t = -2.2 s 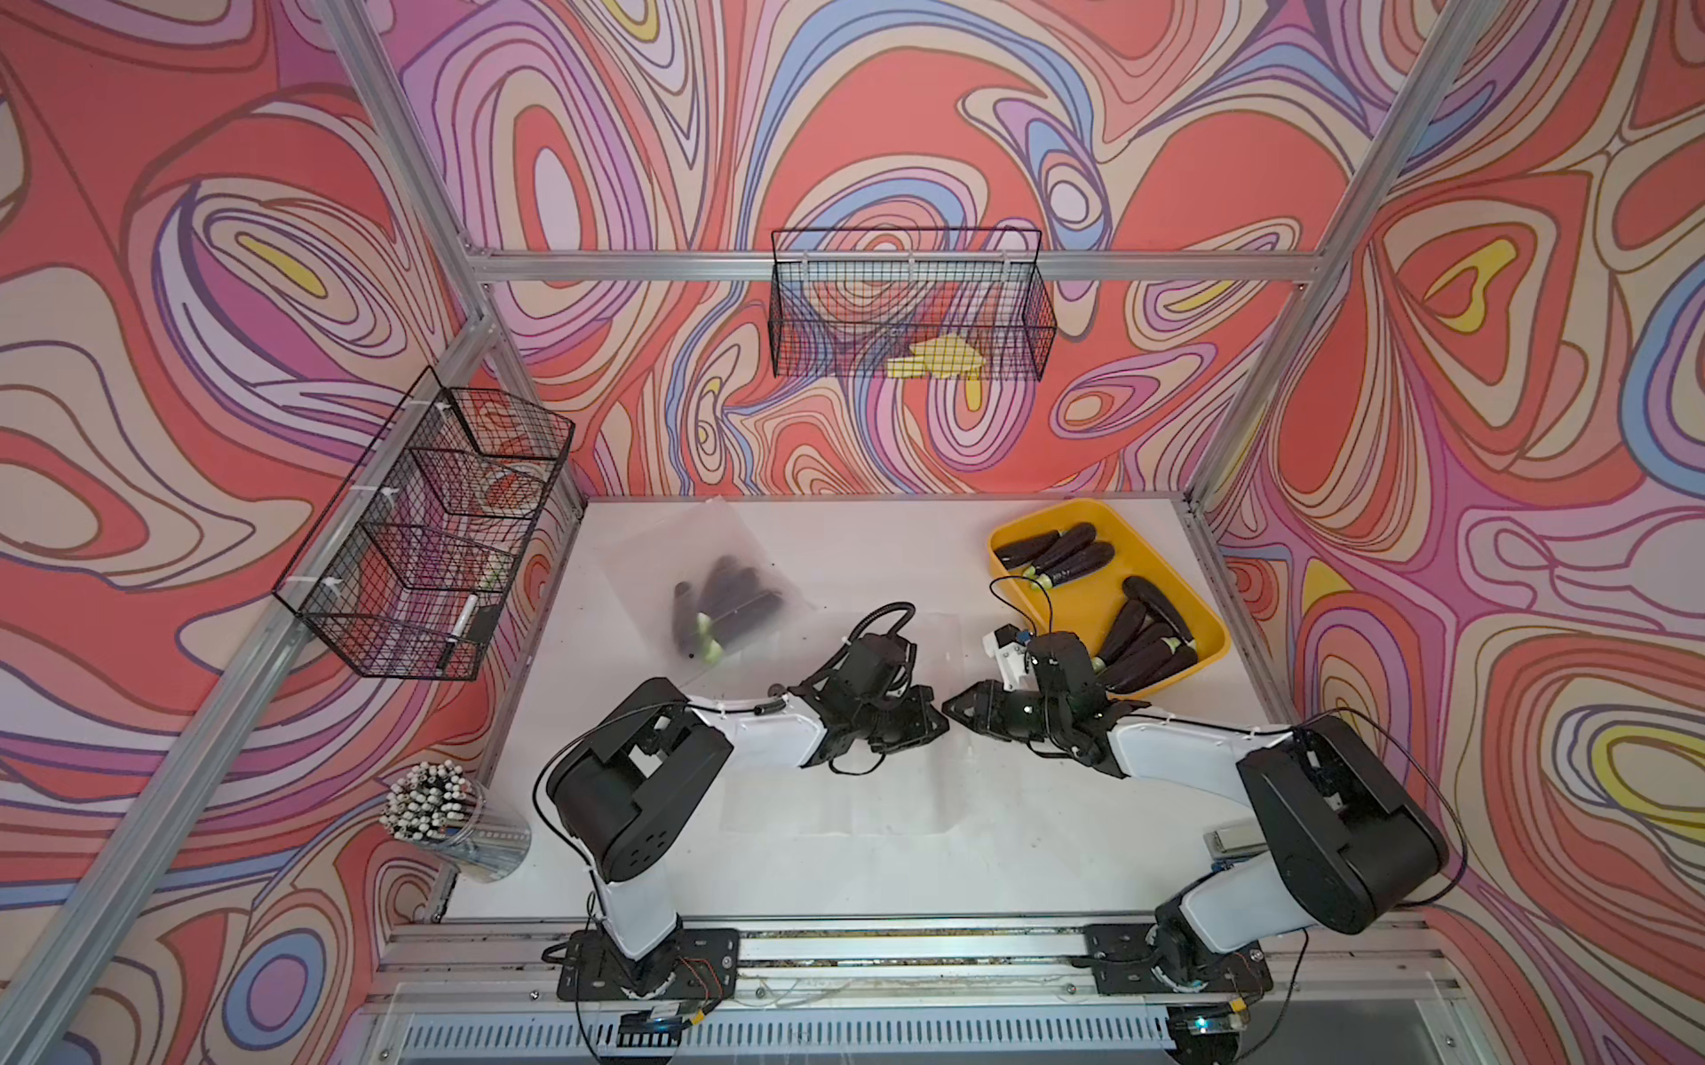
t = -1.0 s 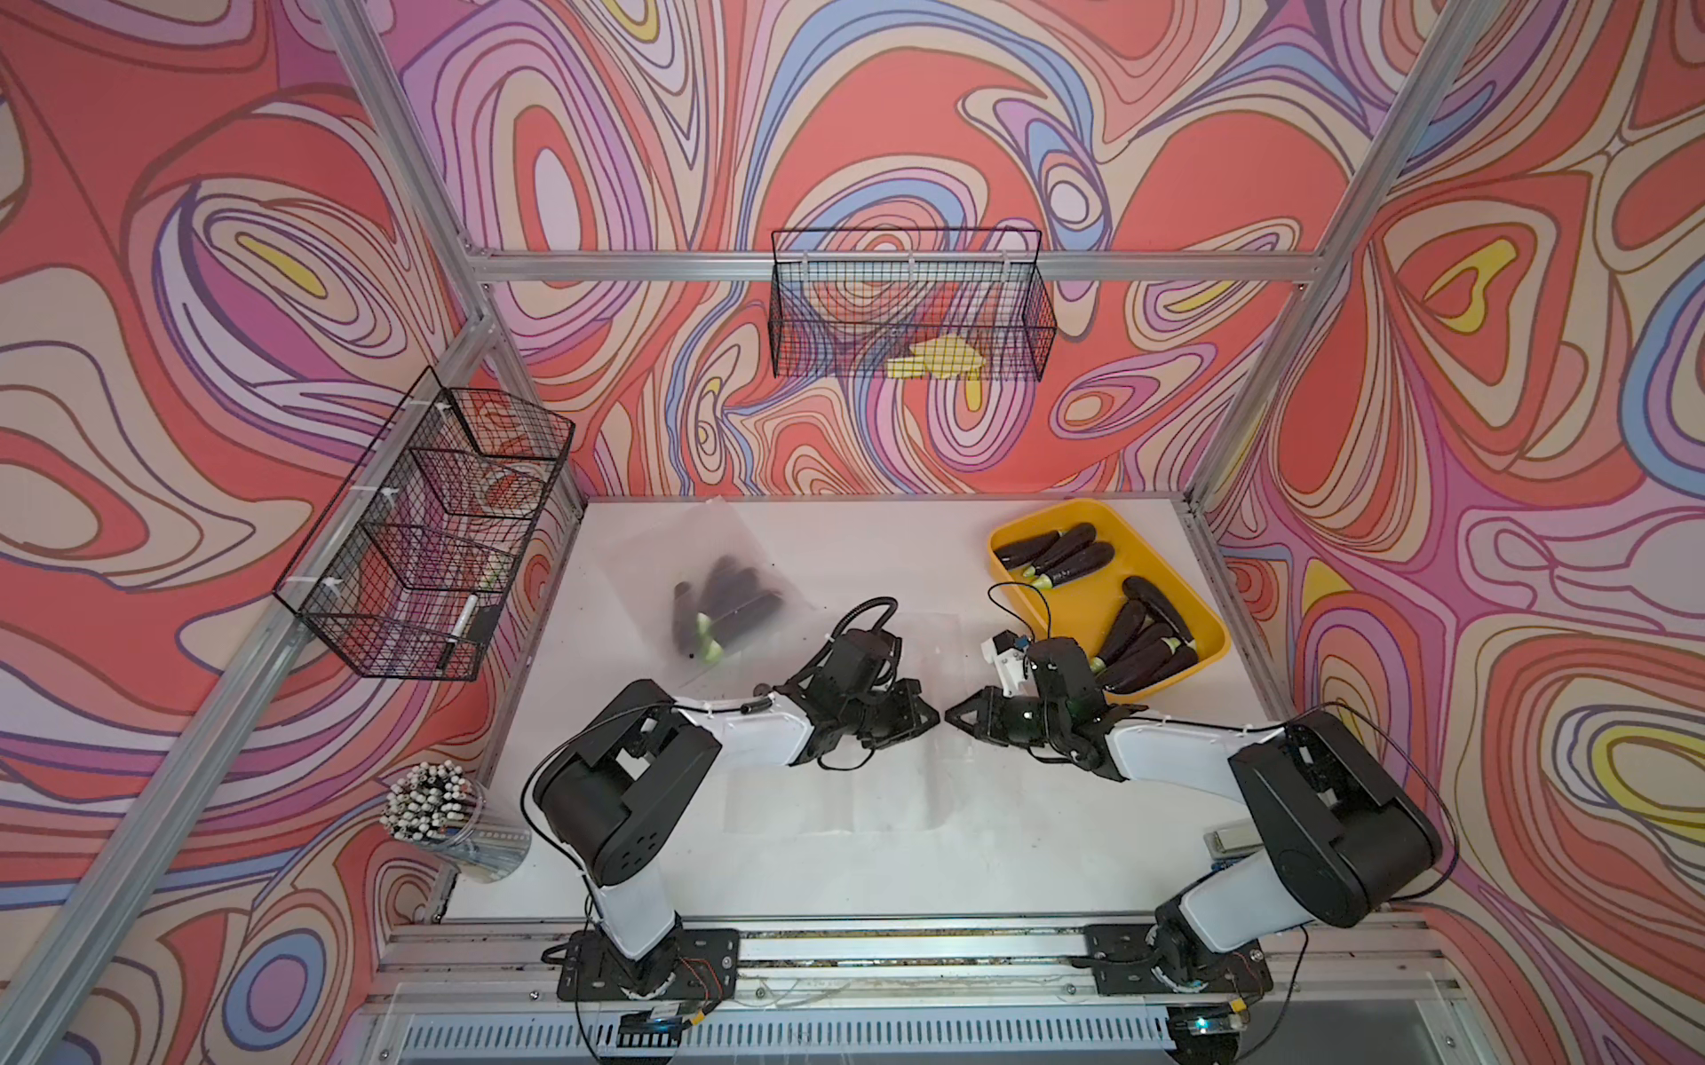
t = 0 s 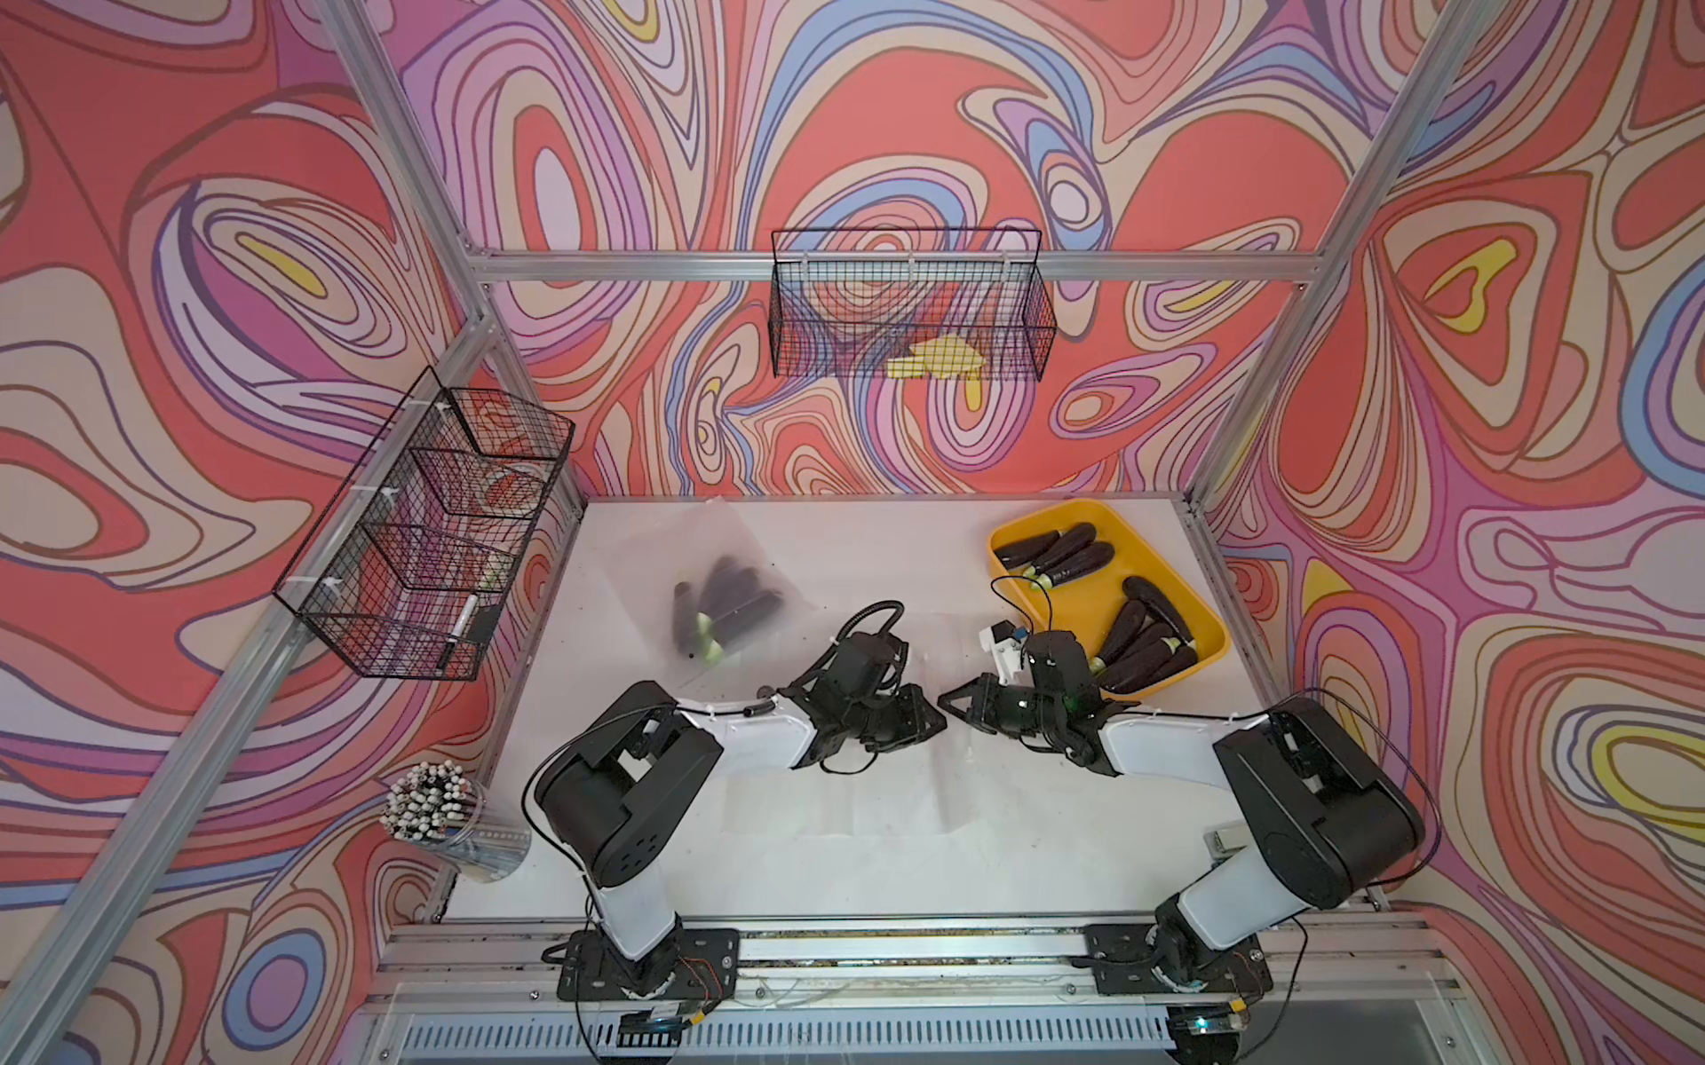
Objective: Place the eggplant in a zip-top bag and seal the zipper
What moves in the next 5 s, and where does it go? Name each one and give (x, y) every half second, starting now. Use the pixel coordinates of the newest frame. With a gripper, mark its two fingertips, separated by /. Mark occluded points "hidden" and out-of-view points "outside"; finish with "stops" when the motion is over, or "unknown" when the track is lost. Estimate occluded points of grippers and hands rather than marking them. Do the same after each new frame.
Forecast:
clear zip-top bag: (852, 751) (852, 751) (852, 751) (852, 749) (852, 742) (850, 730) (850, 729) (857, 723) stops
robot's left gripper: (939, 726)/(946, 724) (931, 725)/(942, 721) (927, 724)/(940, 720) (934, 721)/(943, 719) (915, 713)/(915, 713) (918, 695)/(918, 695) (917, 705)/(917, 705) (934, 689)/(934, 689) (949, 675)/(949, 675) stops
robot's right gripper: (939, 701)/(940, 702) (940, 703)/(940, 703) (940, 705)/(940, 705) (938, 701)/(938, 701) (949, 704)/(950, 704) (942, 700)/(947, 702) (944, 669)/(962, 673) (1027, 594)/(1054, 609) (1095, 608)/(1128, 625) (1126, 657)/(1162, 676) (1104, 649)/(1130, 668)

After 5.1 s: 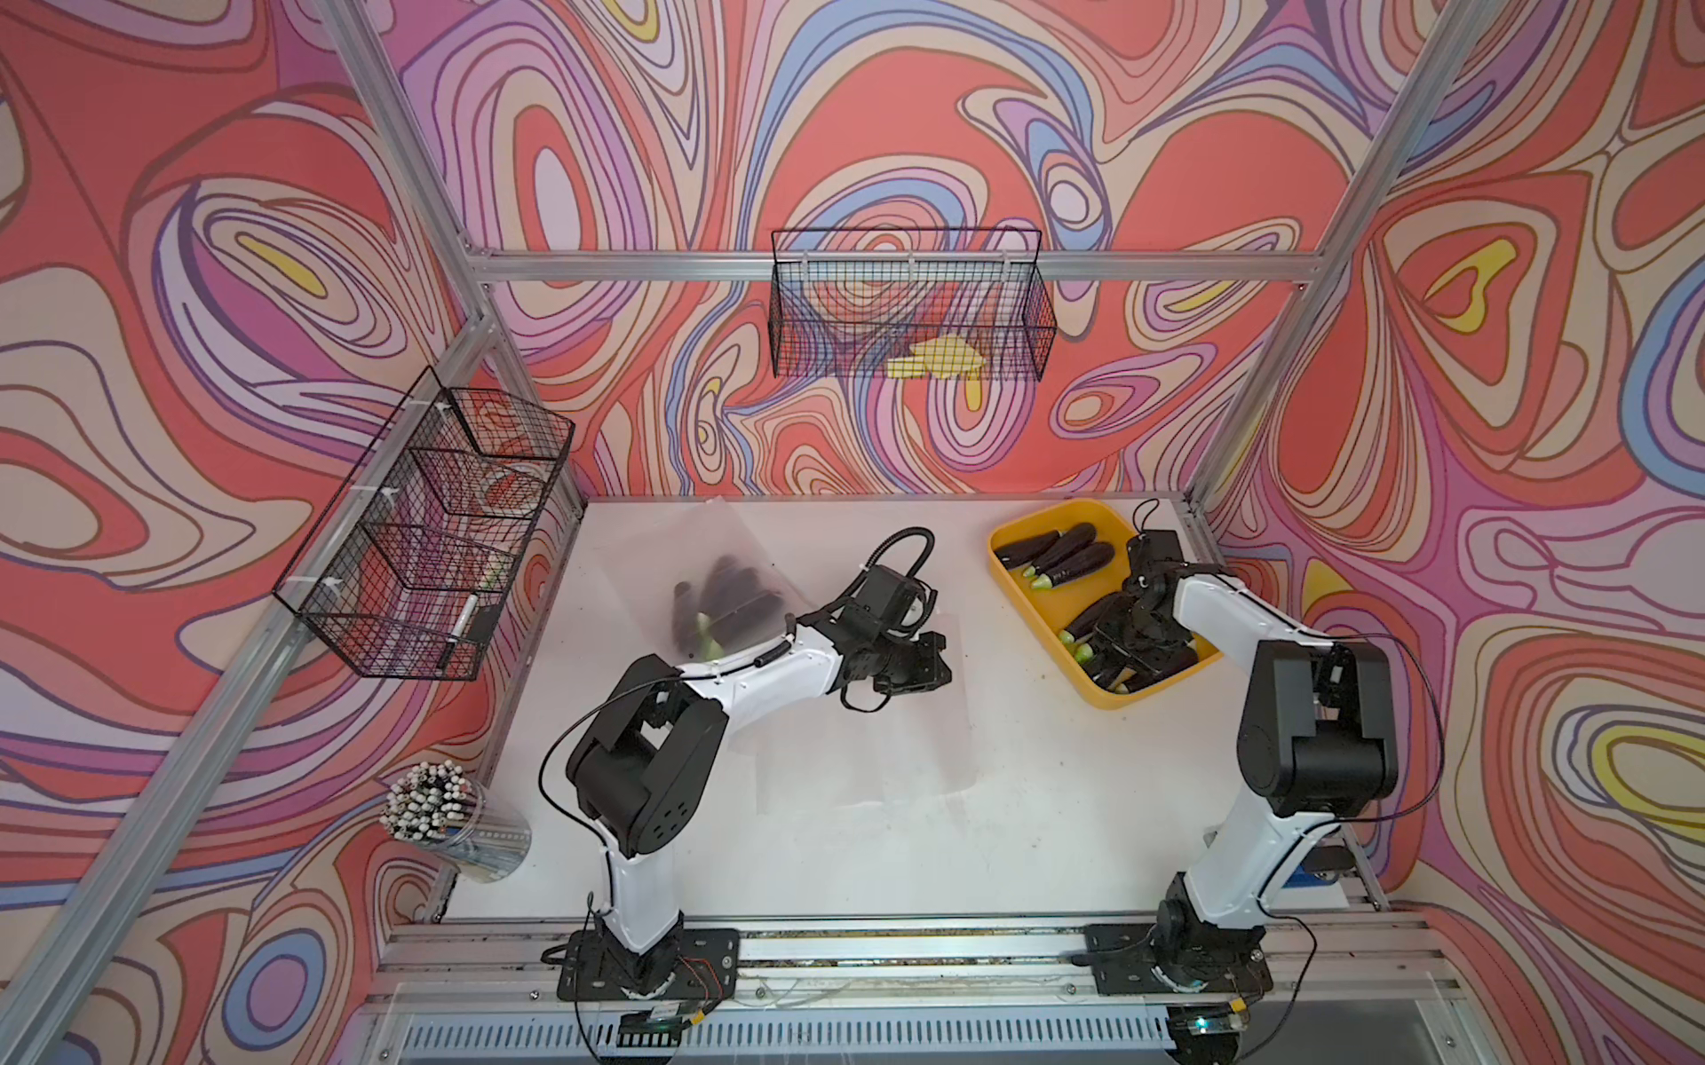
clear zip-top bag: (866, 714) (871, 706) (871, 703) (871, 703) (872, 703) (875, 698) (875, 685) stops
purple eggplant: (1124, 639) (1098, 604) (1004, 618) (986, 622) (980, 623) (979, 656) (960, 689) (941, 688) (929, 691) (933, 703) (936, 708)
robot's right gripper: (1106, 648)/(1127, 663) (1088, 594)/(1110, 608) (986, 637)/(1003, 645) (979, 602)/(994, 609) (974, 623)/(992, 628) (960, 658)/(979, 660) (948, 701)/(965, 698) (918, 675)/(937, 675) (957, 630)/(982, 636) (1074, 620)/(1105, 641) (1087, 615)/(1117, 639)

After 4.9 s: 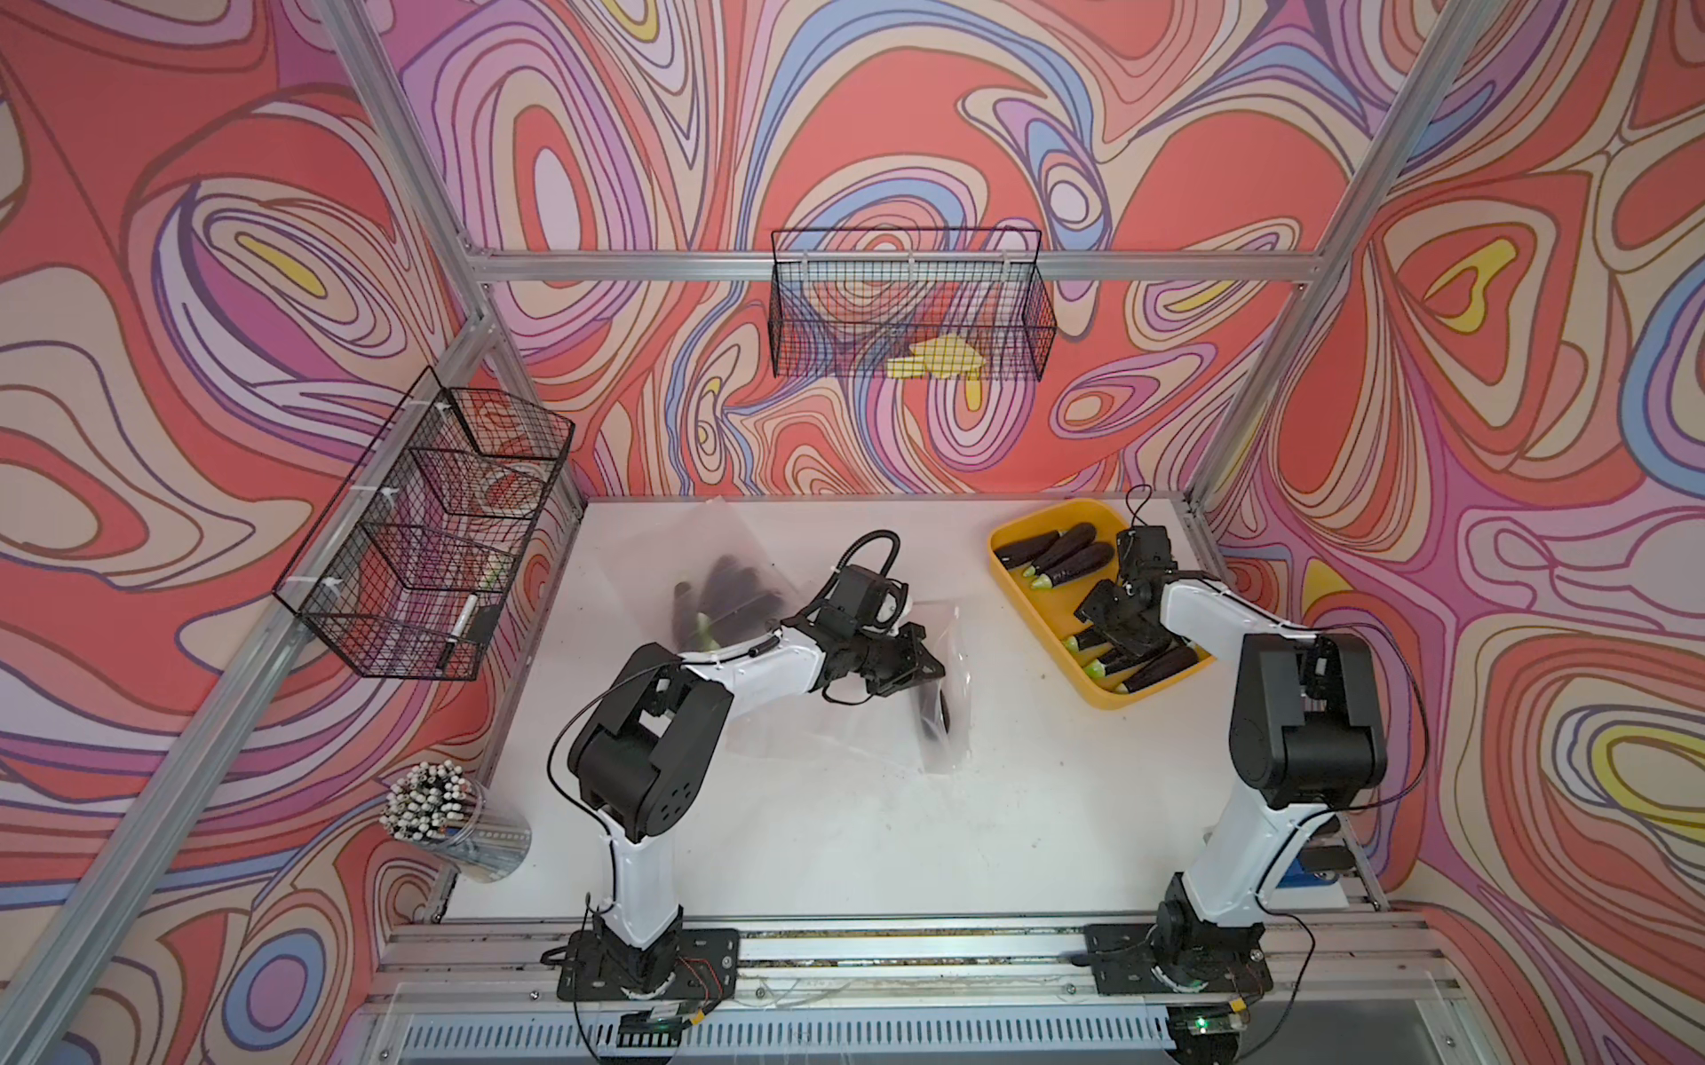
purple eggplant: (1106, 628) (1106, 618) (1098, 570) (993, 629) (972, 653) (966, 675) (957, 686) (948, 697) stops
purple eggplant: (1127, 655) (1132, 658) (1132, 652) (1132, 652) (1132, 652) (1132, 652) (1132, 652) (1132, 652) (1132, 652) (1128, 648) (1095, 629)
robot's right gripper: (1085, 616)/(1116, 639) (1093, 614)/(1112, 630) (1090, 545)/(1109, 558) (980, 628)/(998, 629) (961, 646)/(978, 644) (953, 674)/(971, 672) (928, 642)/(955, 639) (953, 638)/(982, 639) (1122, 616)/(1157, 640) (1118, 636)/(1152, 660) (1115, 625)/(1138, 639)

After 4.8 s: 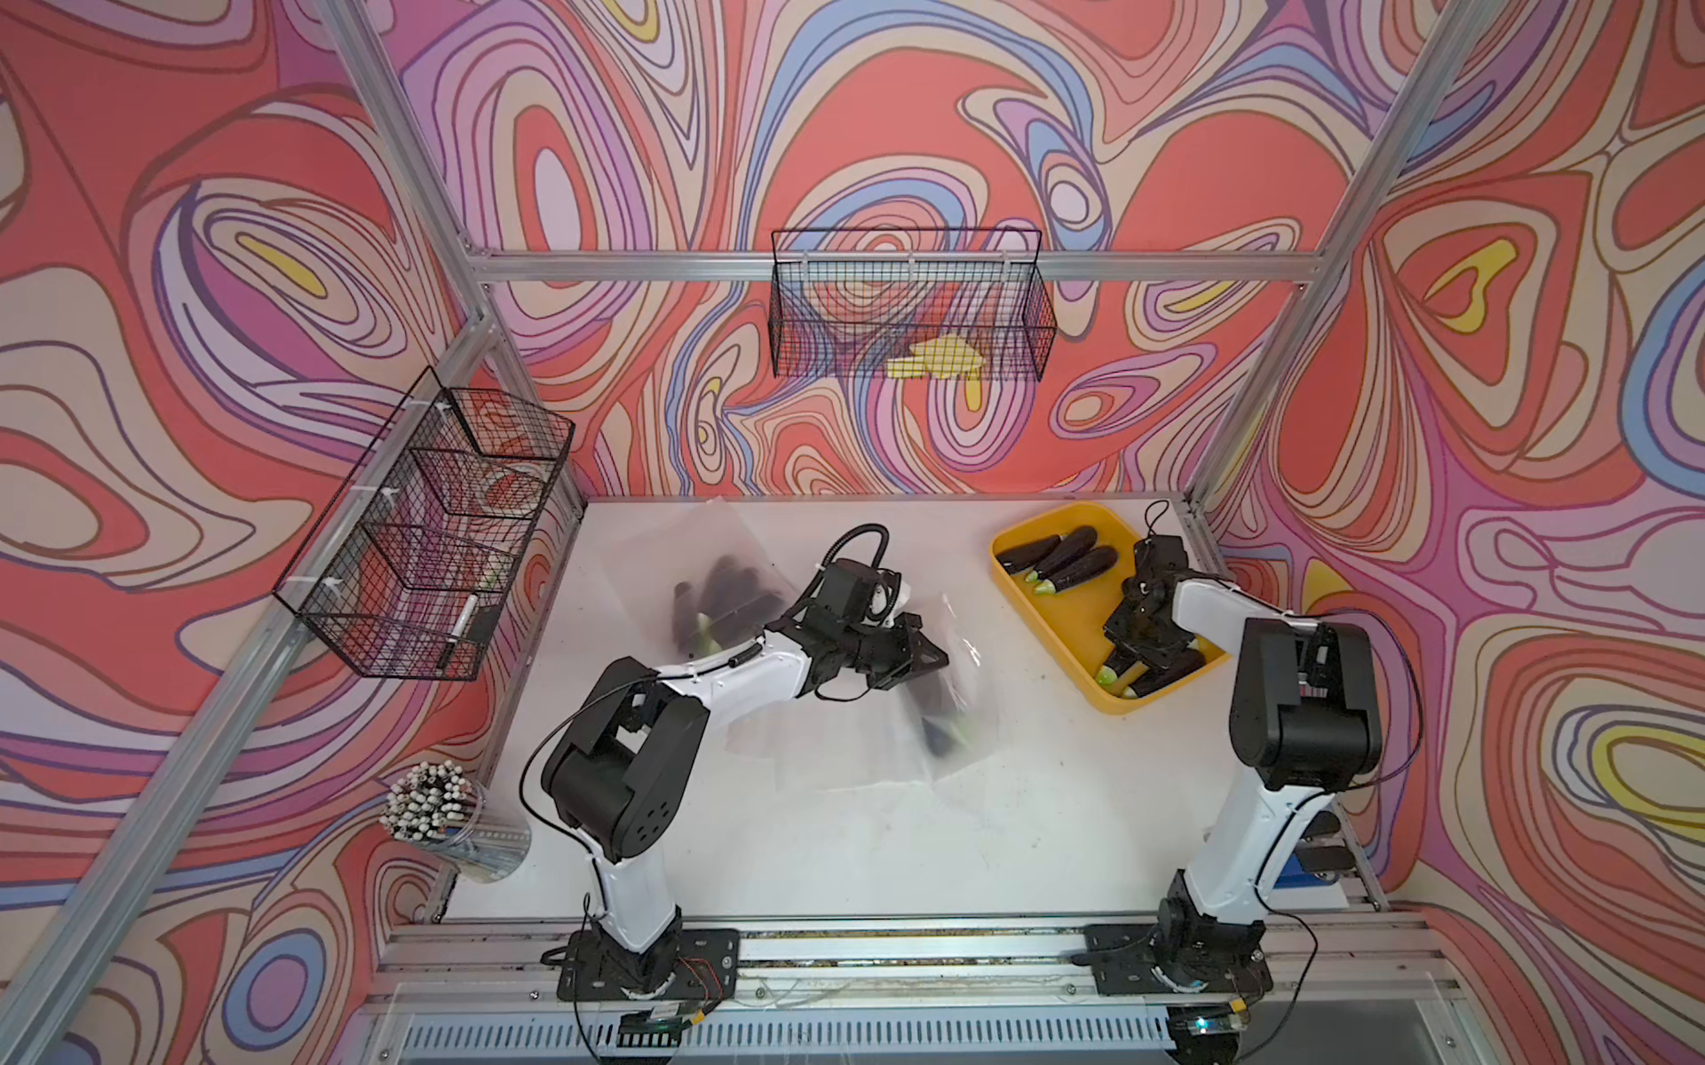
purple eggplant: (1127, 647) (1031, 594) (967, 655) (957, 657) (950, 667) (950, 680) stops
purple eggplant: hidden hidden (1159, 610) (1159, 610) (1159, 610) (1159, 610) (1159, 610) (1159, 610) (1159, 610) (1122, 602) (1126, 604)
robot's right gripper: (1119, 640)/(1140, 655) (1014, 577)/(1035, 585) (950, 645)/(968, 646) (942, 674)/(960, 672) (917, 645)/(943, 644) (1013, 589)/(1038, 600) (1103, 593)/(1143, 603) (1128, 618)/(1171, 616) (1141, 618)/(1184, 617) (1101, 610)/(1134, 615) (1113, 611)/(1135, 615)

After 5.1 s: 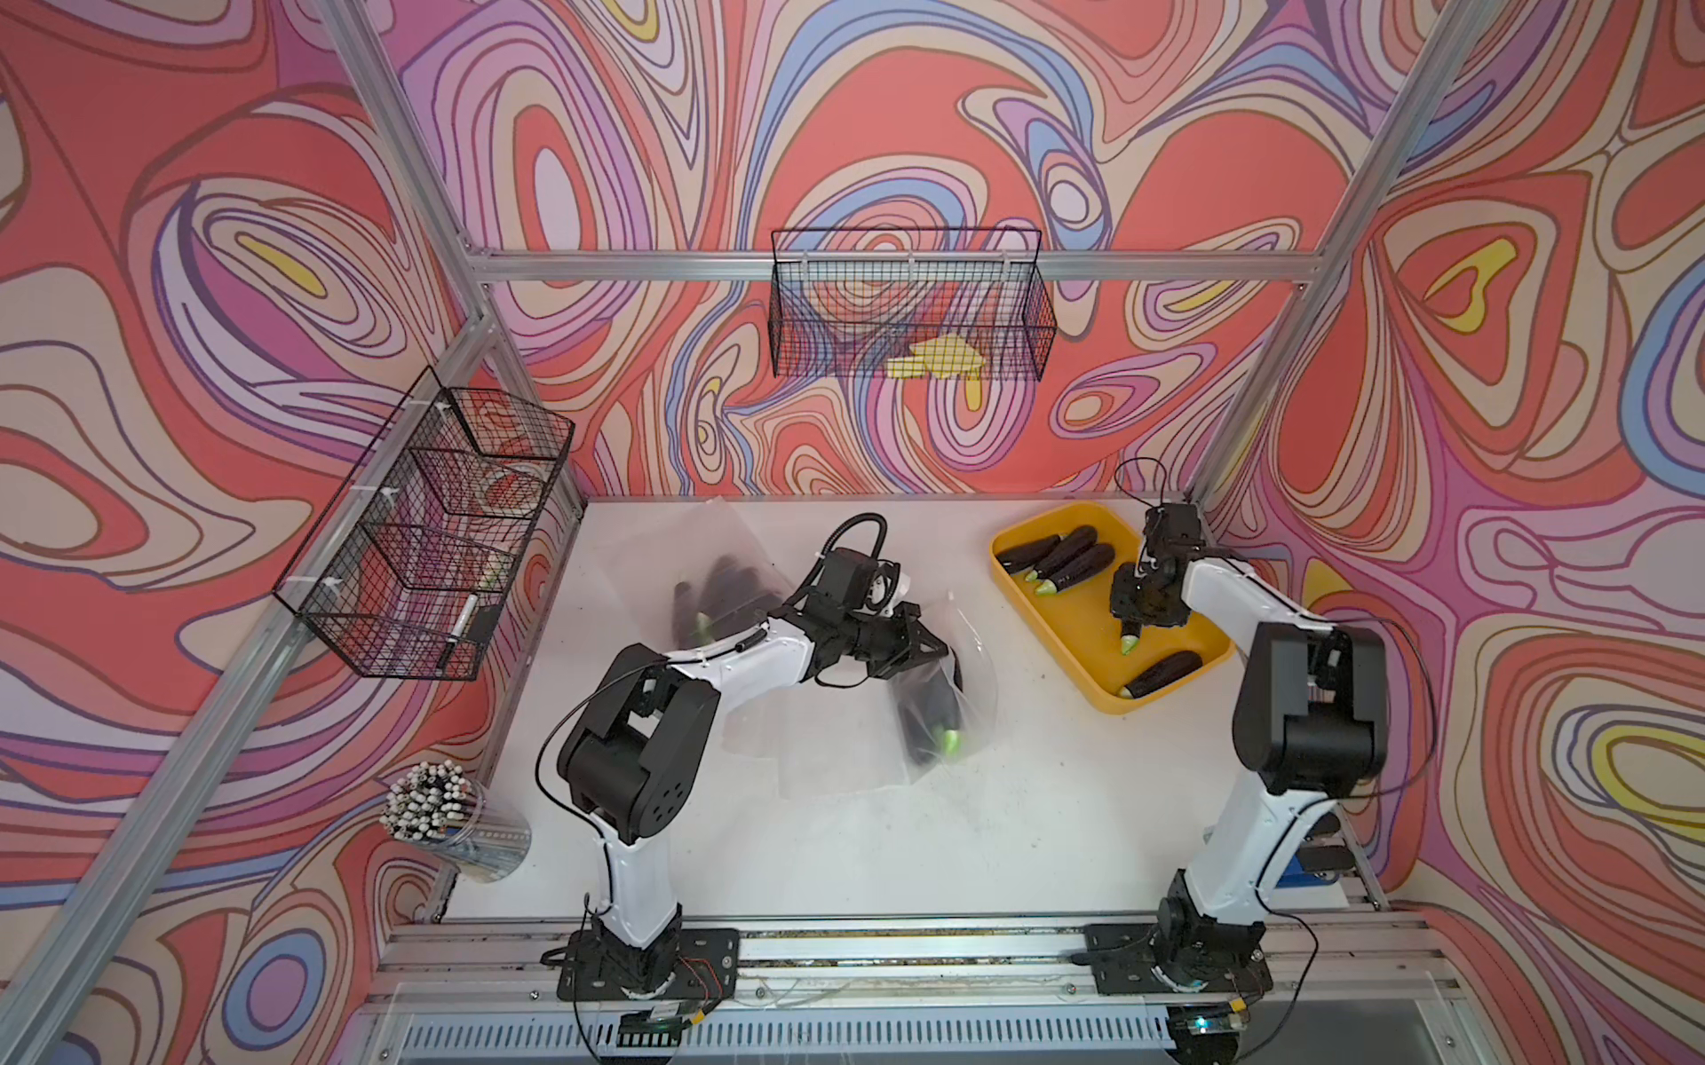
clear zip-top bag: (890, 684) (890, 682) (890, 682) (888, 680) (886, 677) (885, 674) (887, 668) (889, 662) (865, 626) (834, 583) (844, 666)
purple eggplant: (916, 724) (916, 724) (916, 722) (913, 719) (910, 717) (912, 711) (920, 698) (928, 684) (880, 659) (818, 631) (828, 695)
purple eggplant: (938, 711) (940, 708) (938, 706) (935, 706) (932, 706) (932, 701) (938, 691) (945, 681) (898, 655) (839, 626) (844, 692)
purple eggplant: (951, 690) (951, 692) (948, 692) (944, 694) (940, 696) (939, 693) (942, 683) (945, 673) (903, 650) (850, 623) (847, 684)
purple eggplant: (1127, 604) (991, 612) (972, 655) (965, 658) (958, 661) (953, 660) (952, 653) (951, 646) (910, 631) (858, 615) (852, 674)
robot's left gripper: (948, 653)/(948, 653) (957, 648)/(957, 648) (954, 642)/(954, 642) (945, 646)/(945, 646) (949, 642)/(949, 642) (946, 643)/(946, 643) (942, 647)/(942, 647) (935, 637)/(935, 637) (899, 568)/(899, 568) (857, 556)/(857, 556) (887, 639)/(887, 639)
robot's right gripper: (1118, 606)/(1140, 610) (982, 616)/(1002, 618) (959, 665)/(977, 664) (948, 675)/(966, 675) (946, 683)/(963, 683) (944, 658)/(973, 663) (975, 648)/(994, 653) (967, 654)/(968, 654) (917, 580)/(918, 580) (867, 569)/(868, 569) (913, 666)/(914, 666)

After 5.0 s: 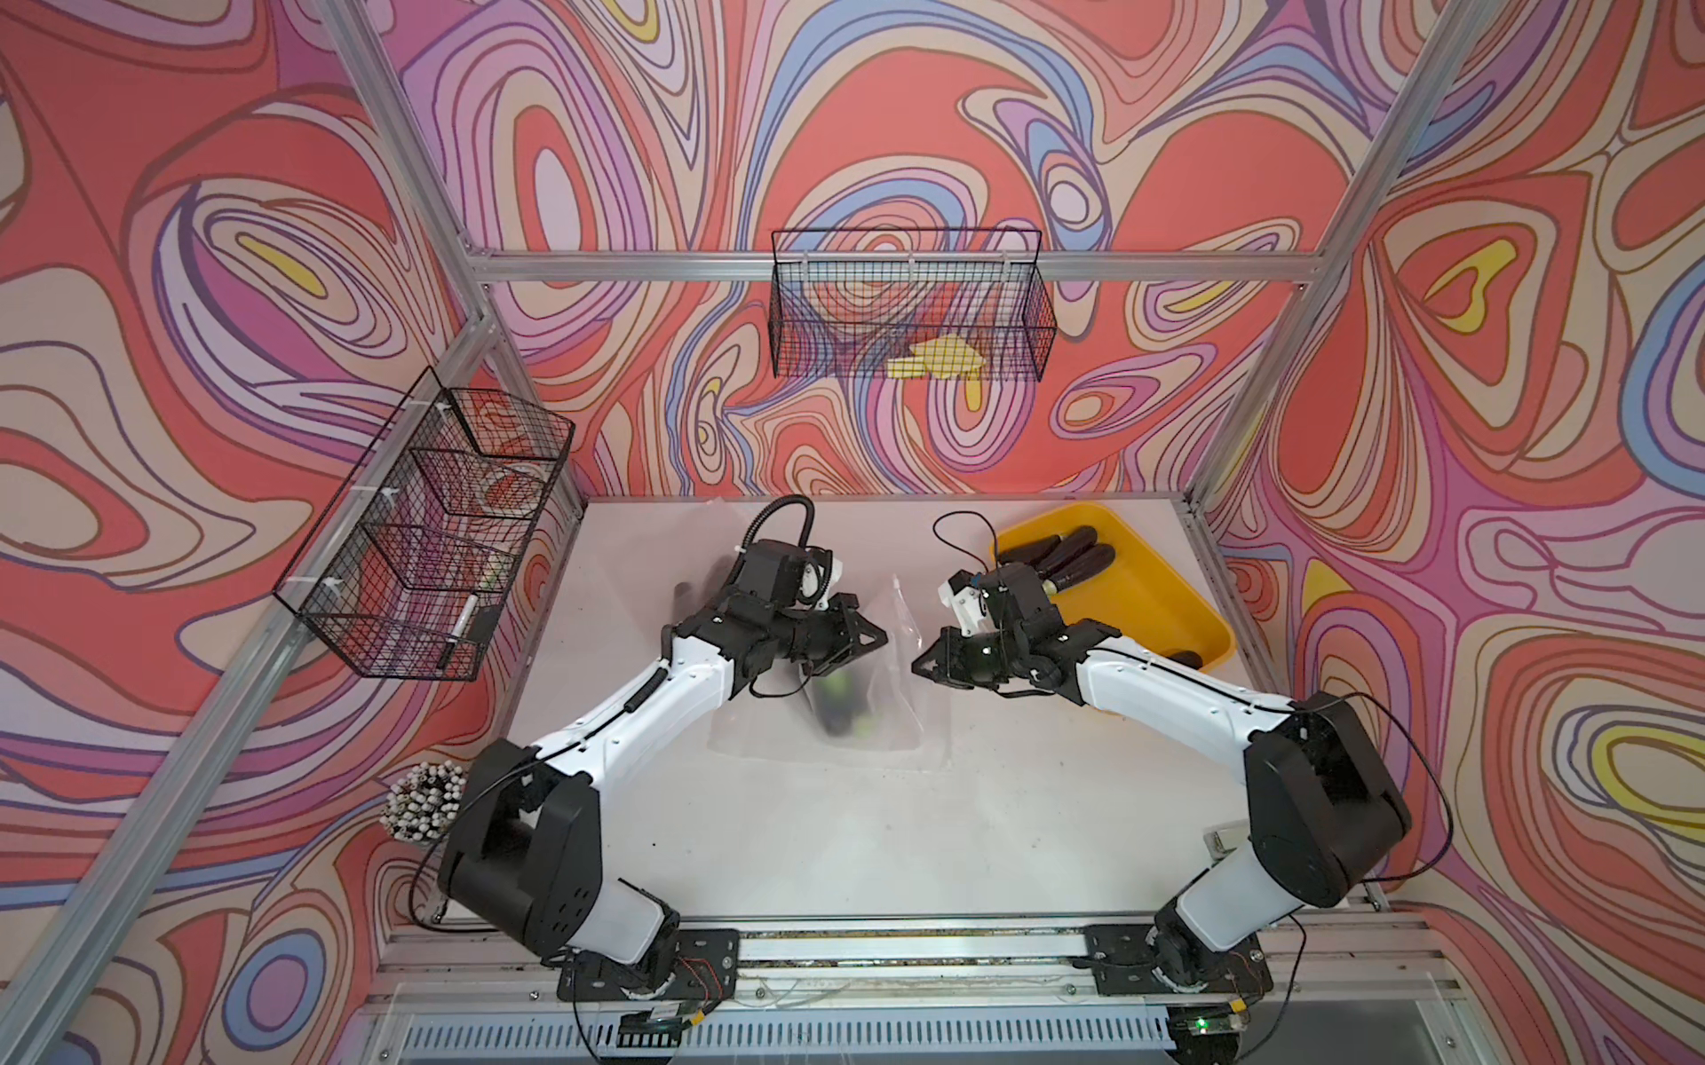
clear zip-top bag: (844, 666) (877, 682) (888, 682) (892, 681) (892, 679) (890, 676) (879, 679) (879, 668) stops
purple eggplant: (844, 692) (882, 695) stops
purple eggplant: (852, 674) (885, 668) stops
robot's left gripper: (887, 639)/(887, 639) (963, 648)/(963, 648) (973, 660)/(973, 660) (976, 661)/(976, 661) (980, 660)/(980, 660) (970, 658)/(977, 653) (929, 596)/(943, 593) (910, 580)/(924, 593) (931, 579)/(941, 597) (930, 575)/(938, 602) (925, 551)/(932, 582)
robot's right gripper: (913, 666)/(914, 666) (977, 671)/(987, 674) (972, 612)/(1000, 622) (956, 615)/(978, 622) (956, 622)/(964, 625) (973, 627)/(974, 628) (970, 634)/(970, 634) (951, 606)/(951, 606) (946, 591)/(947, 591) stops

